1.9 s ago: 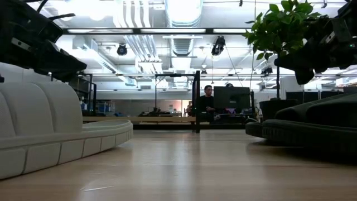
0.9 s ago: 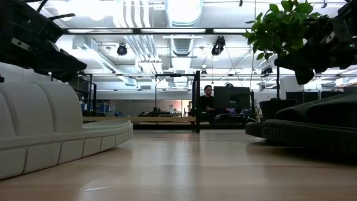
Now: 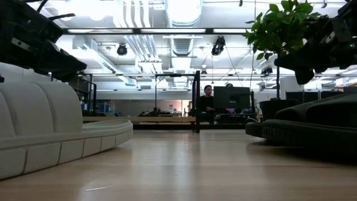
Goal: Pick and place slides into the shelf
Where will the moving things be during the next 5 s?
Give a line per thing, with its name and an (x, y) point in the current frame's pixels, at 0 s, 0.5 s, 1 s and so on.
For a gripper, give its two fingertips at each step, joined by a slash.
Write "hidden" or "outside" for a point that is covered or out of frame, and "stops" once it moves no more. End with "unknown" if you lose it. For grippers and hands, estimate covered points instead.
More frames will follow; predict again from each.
robot's left gripper: (83, 71)/(83, 71) (86, 61)/(86, 61) (90, 41)/(90, 41) outside outside outside outside (122, 5)/outside (112, 37)/(104, 16) (65, 50)/(64, 28) outside
robot's right gripper: (274, 63)/(274, 63) (274, 63)/(274, 63) (273, 59)/(273, 59) (283, 15)/(283, 15) (282, 16)/(279, 19) outside outside/(228, 2) (232, 0)/(227, 7) (235, 10)/(230, 17) stops

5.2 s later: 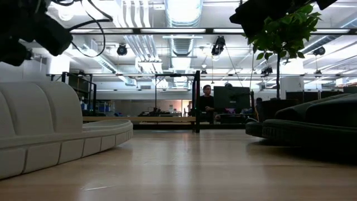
white slide sandal: hidden hidden hidden hidden hidden hidden hidden hidden hidden (102, 37) (120, 29)
robot's left gripper: outside outside outside outside outside outside outside outside (69, 64)/(69, 64) (113, 47)/(113, 47) (135, 30)/(135, 30)

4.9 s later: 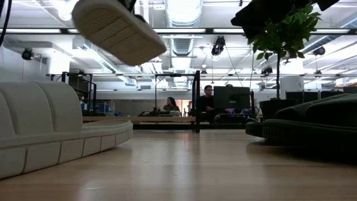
white slide sandal: (119, 31) (125, 22) (126, 34) (119, 47) (109, 61) (103, 75) (99, 83) (98, 83) (99, 91) (96, 98) (91, 102)
robot's left gripper: (134, 33)/(134, 33) (128, 25)/(128, 25) (129, 35)/(129, 35) (124, 44)/(124, 44) (115, 58)/(115, 58) (110, 69)/(110, 69) (111, 78)/(111, 78) (110, 79)/(110, 79) (109, 82)/(109, 82) (106, 92)/(106, 92) (100, 96)/(100, 96)

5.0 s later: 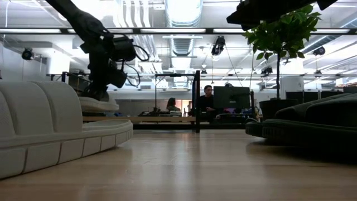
robot's left gripper: (101, 96)/(101, 96) (98, 97)/(98, 97) (98, 102)/(98, 102) (98, 103)/(98, 103) (101, 101)/(97, 106) (101, 97)/(95, 103) (101, 93)/(95, 100) (100, 90)/(95, 95) (123, 69)/(120, 69) (128, 56)/(124, 47) (114, 60)/(108, 44)

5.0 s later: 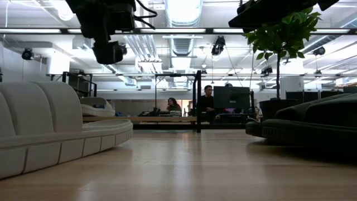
white slide sandal: (51, 128) (51, 128) (51, 128) (51, 128) (51, 128) (51, 128) (61, 116) (77, 96) (136, 46) (155, 21) (162, 9)
robot's left gripper: (112, 59)/(106, 43) (89, 62)/(81, 40) (69, 50)/(52, 21) (49, 83)/(27, 53) (34, 83)/(4, 44) (4, 109)/outside outside (51, 69)/(50, 69) (125, 33)/(125, 33) (150, 16)/(150, 16) (156, 4)/(156, 4)
robot's right gripper: (233, 22)/(230, 24) (233, 22)/(230, 24) (233, 23)/(230, 24) (233, 23)/(230, 25) (233, 23)/(230, 25) (234, 24)/(231, 25) (234, 24)/(231, 25) (233, 24)/(230, 26) (226, 24)/(224, 25) (220, 8)/(218, 10) outside

